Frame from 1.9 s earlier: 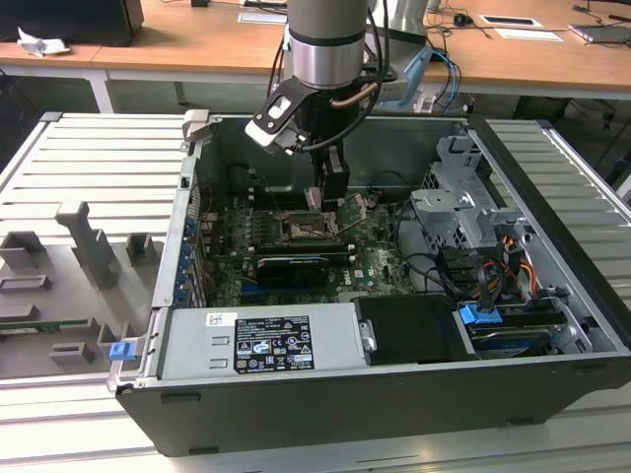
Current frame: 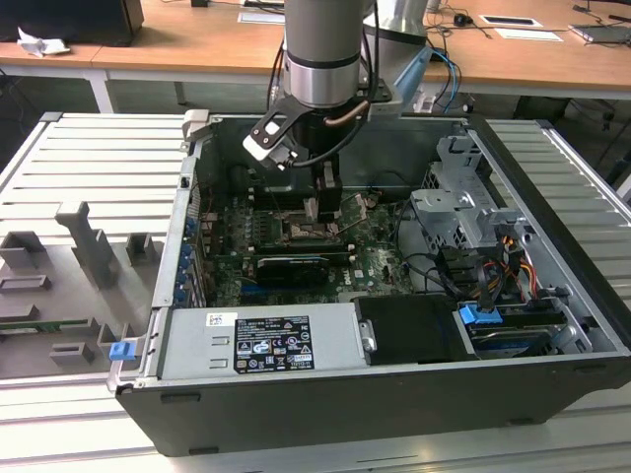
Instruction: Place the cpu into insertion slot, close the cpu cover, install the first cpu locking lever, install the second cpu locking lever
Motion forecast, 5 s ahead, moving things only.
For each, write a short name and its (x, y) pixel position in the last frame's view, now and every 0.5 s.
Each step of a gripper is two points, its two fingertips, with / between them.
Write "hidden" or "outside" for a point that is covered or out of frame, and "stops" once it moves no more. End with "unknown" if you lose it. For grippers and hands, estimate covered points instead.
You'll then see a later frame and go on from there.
gripper: (325, 225)/(322, 203) (325, 225)/(322, 204) (325, 226)/(321, 204) (325, 227)/(322, 206) (322, 230)/(319, 209) (321, 232)/(318, 211) (320, 233)/(317, 212) (320, 234)/(317, 212) (319, 233)/(316, 212) stops

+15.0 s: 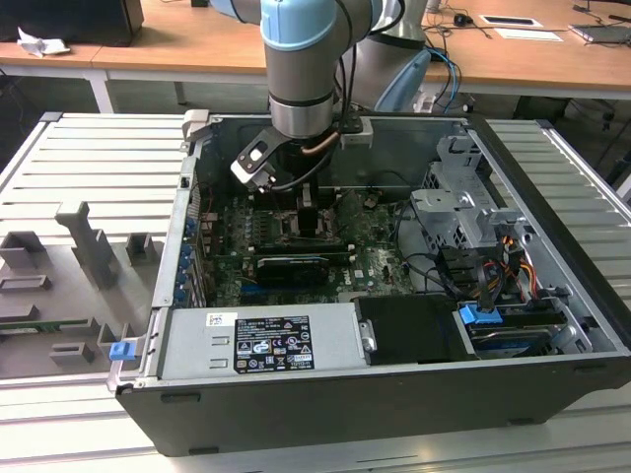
gripper: (308, 240)/(306, 217) (308, 237)/(306, 214) (307, 231)/(306, 218) (307, 224)/(307, 222) (307, 221)/(307, 220) (310, 220)/(310, 220) (315, 220)/(315, 220) (315, 218)/(315, 218) (316, 212)/(316, 212) stops

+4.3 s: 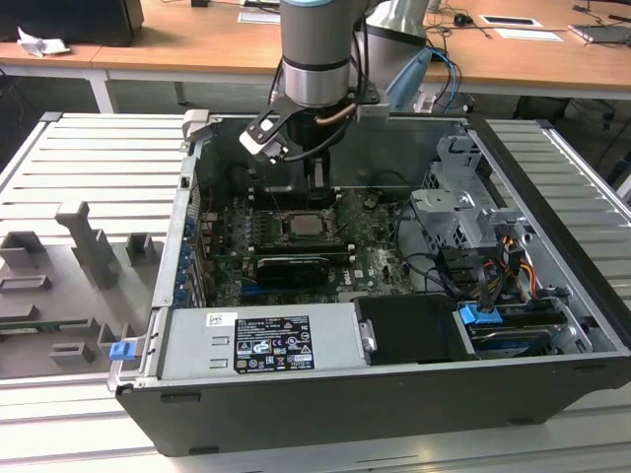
gripper: (316, 211)/(316, 210) (316, 210)/(316, 209) (317, 208)/(317, 208) (318, 207)/(318, 206) (318, 204)/(318, 204) (318, 203)/(318, 203) (320, 202)/(320, 202) (320, 202)/(320, 202) (321, 201)/(321, 201) stops

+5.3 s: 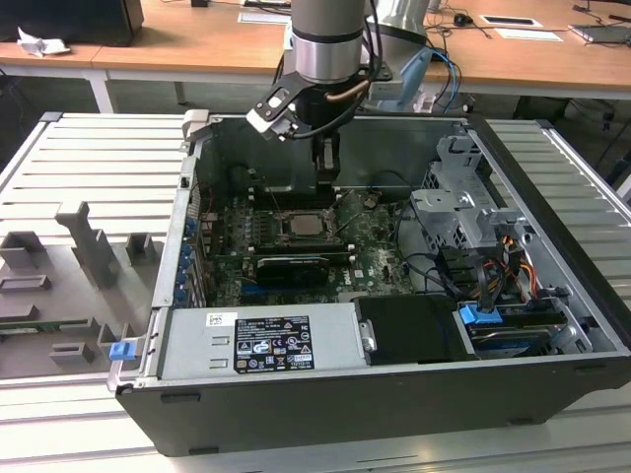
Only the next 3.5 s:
gripper: (323, 196)/(323, 196) (324, 196)/(324, 195) (325, 195)/(325, 195) (326, 195)/(326, 194) (327, 194)/(327, 194) (329, 192)/(329, 191) (335, 191)/(334, 191) (338, 191)/(338, 191)

